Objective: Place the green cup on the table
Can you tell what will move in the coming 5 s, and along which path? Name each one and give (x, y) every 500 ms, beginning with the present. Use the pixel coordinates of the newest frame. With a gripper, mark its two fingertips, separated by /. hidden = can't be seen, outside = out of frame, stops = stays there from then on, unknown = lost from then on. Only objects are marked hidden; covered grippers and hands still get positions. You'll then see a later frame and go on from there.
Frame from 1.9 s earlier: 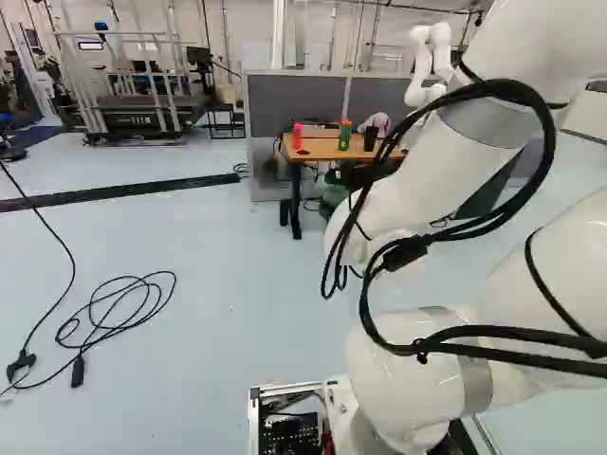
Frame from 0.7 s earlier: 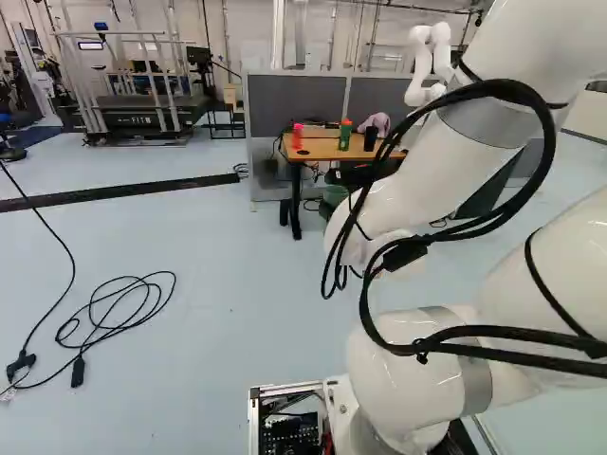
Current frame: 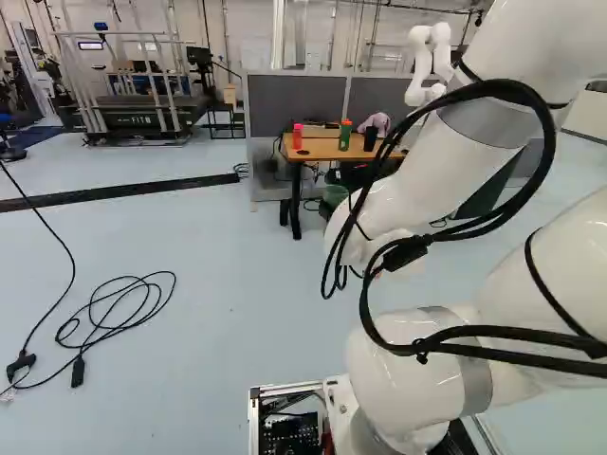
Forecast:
green cup: (335, 204) (335, 204) (335, 204) (335, 204) (335, 204) (335, 204) (335, 201) (334, 181) (331, 173) (329, 174) (329, 178)
black two-finger gripper: (322, 206)/(350, 206) (322, 206)/(350, 206) (322, 206)/(350, 206) (322, 206)/(350, 206) (322, 206)/(350, 206) (322, 206)/(350, 206) (322, 202)/(349, 202) (322, 178)/(346, 178) (320, 170)/(343, 170) (319, 171)/(341, 171) (319, 175)/(340, 175)

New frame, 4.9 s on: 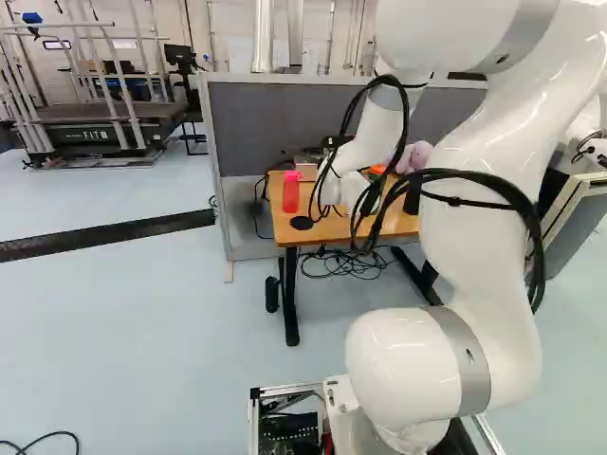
black two-finger gripper: (319, 174)/(340, 174) (318, 176)/(340, 176) (318, 177)/(340, 177) (316, 176)/(343, 176) (312, 175)/(346, 175) (309, 173)/(350, 173) (307, 169)/(351, 169) (306, 168)/(352, 168) (303, 173)/(351, 173) (302, 174)/(351, 174) (303, 180)/(354, 180)

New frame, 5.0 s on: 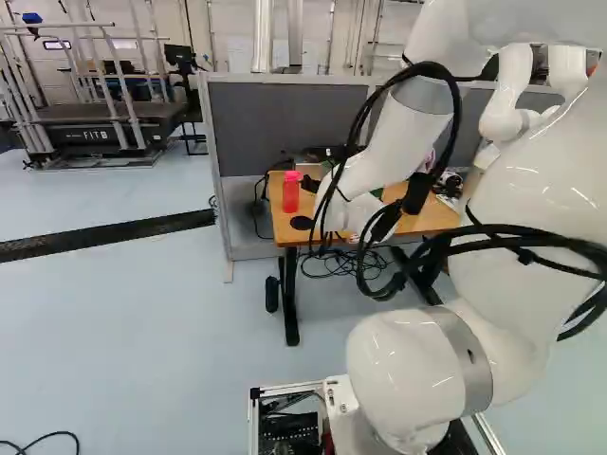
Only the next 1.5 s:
black two-finger gripper: (303, 180)/(354, 180) (306, 191)/(359, 191) (309, 201)/(363, 201) (311, 208)/(366, 208)

